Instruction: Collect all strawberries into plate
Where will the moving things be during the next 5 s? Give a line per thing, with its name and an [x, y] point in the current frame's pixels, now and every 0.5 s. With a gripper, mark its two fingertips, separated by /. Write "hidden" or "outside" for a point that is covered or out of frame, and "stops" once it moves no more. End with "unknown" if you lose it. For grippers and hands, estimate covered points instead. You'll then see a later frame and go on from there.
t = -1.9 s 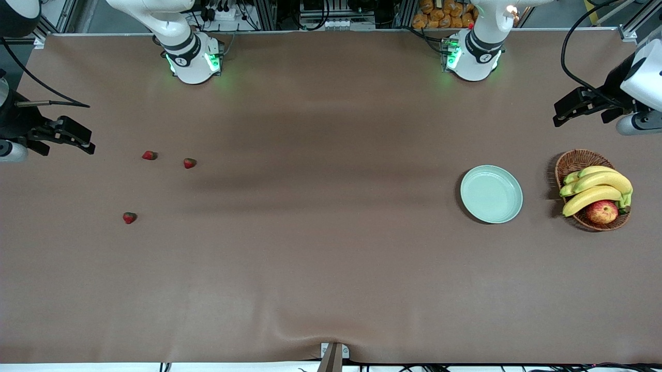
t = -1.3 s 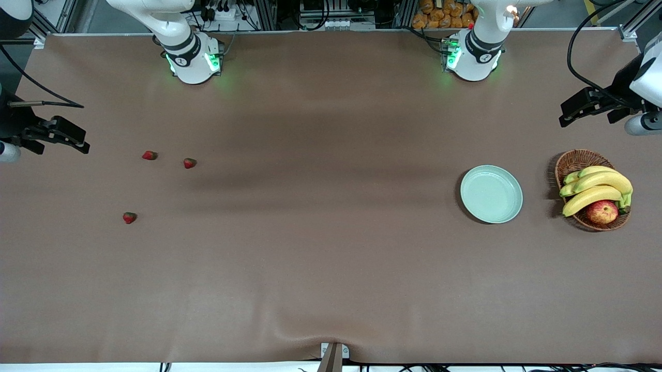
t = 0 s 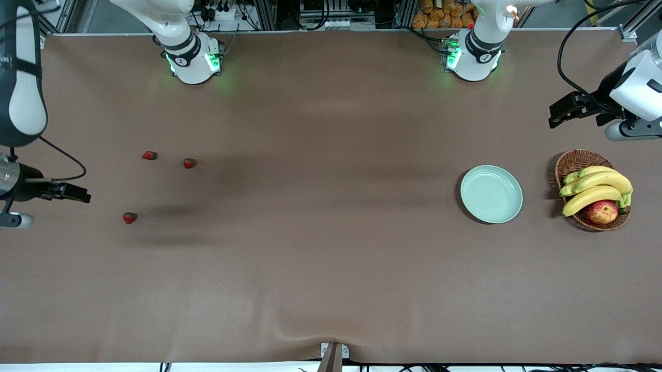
red strawberry: [129, 218] [129, 218] [129, 218] [129, 218] [129, 218] [129, 218] [132, 222] [147, 228] [193, 235] [254, 228] [324, 214]
robot's left gripper: [552, 125]/[595, 123] [552, 125]/[595, 123] [557, 126]/[600, 123] [557, 127]/[600, 124] [553, 130]/[594, 127] [549, 132]/[590, 129] [538, 131]/[579, 128] [537, 132]/[579, 129] [534, 133]/[576, 130] [532, 135]/[573, 132] [530, 137]/[571, 134]
robot's right gripper: [54, 197]/[88, 199] [62, 209]/[93, 213] [80, 214]/[109, 218] [93, 216]/[117, 219] [105, 217]/[127, 220] [120, 216]/[137, 218] [128, 216]/[136, 217] [138, 225]/[146, 226] [192, 230]/[200, 234] [256, 221]/[263, 227] [328, 209]/[334, 216]

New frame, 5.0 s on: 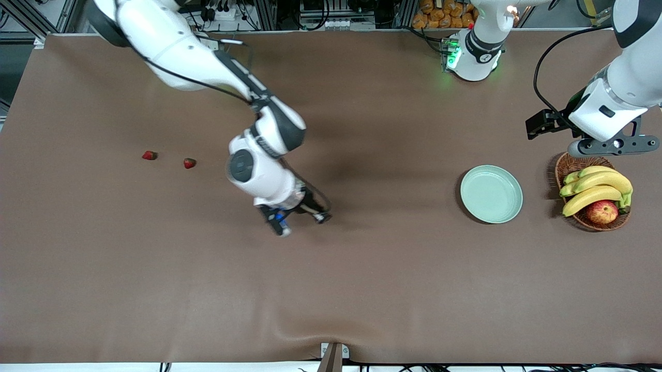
red strawberry: [321, 215] [362, 202] [367, 200] [370, 199] stops
robot's left gripper: [530, 137]/[571, 134] [528, 137]/[569, 135] [525, 138]/[564, 135] [524, 139]/[563, 134] [520, 142]/[558, 137] [503, 152]/[539, 145] [488, 156]/[522, 147] [477, 160]/[510, 151] [431, 168]/[460, 156] [388, 183]/[416, 174] [371, 197]/[397, 190]
robot's right gripper: [322, 211]/[328, 217] [364, 198]/[369, 204] [380, 187]/[385, 193] [376, 180]/[390, 195] [355, 194]/[370, 213] [327, 208]/[344, 228] [298, 208]/[317, 228] [245, 201]/[268, 217] [199, 179]/[225, 190] [167, 169]/[195, 175] [163, 167]/[189, 171]

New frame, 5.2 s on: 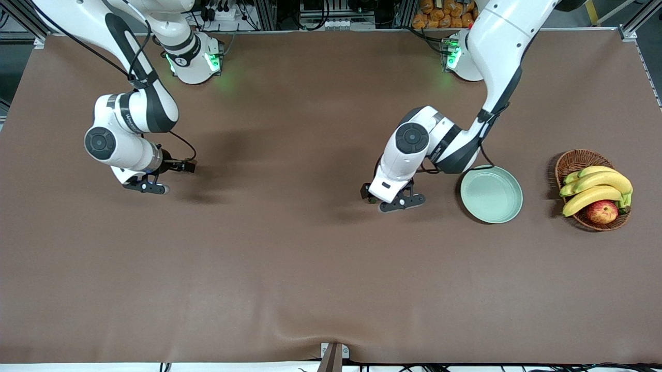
red strawberry: [189, 163] [189, 163] [189, 163] [189, 163] [186, 172] [197, 184] [240, 194] [298, 205] [353, 205] [379, 192] [380, 193]
robot's left gripper: [369, 199]/[394, 194] [353, 201]/[374, 198] [358, 203]/[379, 200] [363, 200]/[381, 198] [368, 201]/[377, 200] [404, 204]/[414, 202] [459, 195]/[470, 192] [479, 195]/[489, 194] [481, 198]/[501, 197] [481, 208]/[511, 205] [468, 206]/[499, 202]
robot's right gripper: [166, 165]/[191, 169] [171, 161]/[191, 164] [177, 162]/[195, 165] [184, 161]/[192, 162] [180, 171]/[188, 172] [186, 181]/[195, 183] [241, 189]/[249, 193] [304, 204]/[311, 210] [357, 201]/[363, 207] [380, 188]/[385, 194] [372, 189]/[387, 204]

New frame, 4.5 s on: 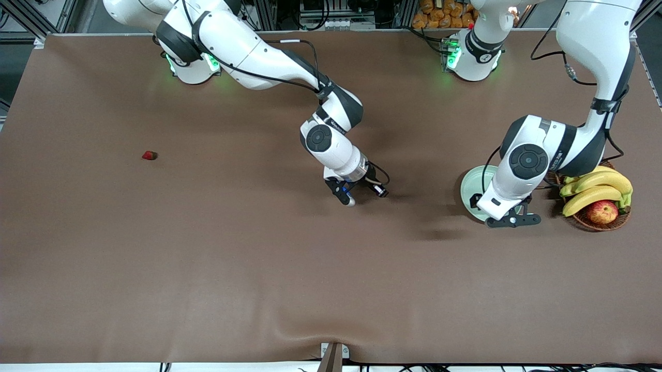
robot's left gripper: [480, 208]/[511, 205] [467, 206]/[498, 201] [442, 200]/[471, 195] [403, 192]/[430, 181] [373, 196]/[393, 179] [368, 198]/[383, 182] [372, 201]/[385, 186] [376, 199]/[383, 193] [421, 214]/[429, 208] [454, 207]/[463, 203] [476, 205]/[485, 202]
robot's right gripper: [380, 188]/[385, 194] [371, 189]/[386, 205] [334, 208]/[350, 228] [291, 210]/[310, 230] [214, 204]/[241, 218] [154, 207]/[186, 212] [108, 189]/[140, 190] [108, 175]/[136, 175] [126, 164]/[148, 164] [133, 157]/[153, 158] [140, 152]/[156, 153]

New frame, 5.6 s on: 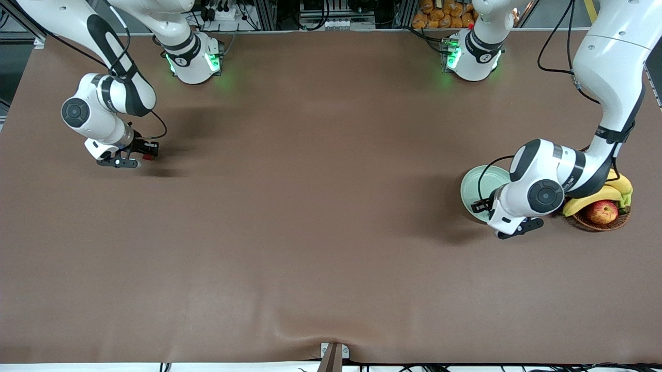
red strawberry: [149, 155] [147, 161] [166, 177] [211, 195] [274, 201] [332, 197] [380, 193] stops
robot's left gripper: [478, 206]/[498, 199] [469, 212]/[498, 203] [460, 211]/[490, 203] [460, 210]/[489, 203] [459, 210]/[489, 203] [453, 209]/[483, 202] [452, 208]/[481, 202] [452, 208]/[481, 201] [423, 207]/[448, 193] [383, 205]/[401, 186] [372, 201]/[386, 180]
robot's right gripper: [146, 152]/[155, 153] [145, 160]/[153, 160] [164, 174]/[172, 175] [210, 190]/[218, 193] [281, 206]/[288, 211] [356, 197]/[362, 202] [384, 188]/[389, 193] [382, 187]/[395, 200] [345, 204]/[360, 223] [293, 212]/[311, 233] [228, 221]/[252, 239]

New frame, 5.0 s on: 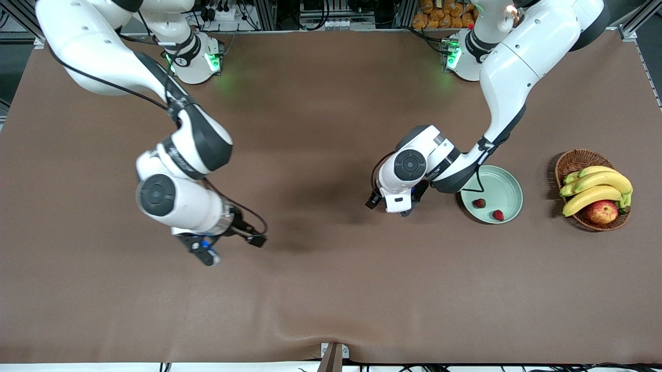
red strawberry: [379, 192] [379, 192] hidden hidden hidden hidden hidden hidden [483, 177] stops
robot's left gripper: [372, 201]/[386, 179] [371, 201]/[386, 180] [373, 198]/[384, 183] [376, 197]/[381, 190] [402, 209]/[409, 203] [454, 207]/[462, 202] [464, 199]/[473, 195] [474, 198]/[489, 192] [475, 209]/[502, 199] [507, 215]/[539, 204] [536, 183]/[575, 172]
robot's right gripper: [237, 220]/[260, 239] [138, 213]/[172, 223] [58, 174]/[98, 181] [62, 134]/[101, 140] [43, 142]/[84, 148] [42, 145]/[83, 151] [48, 149]/[88, 154] stops

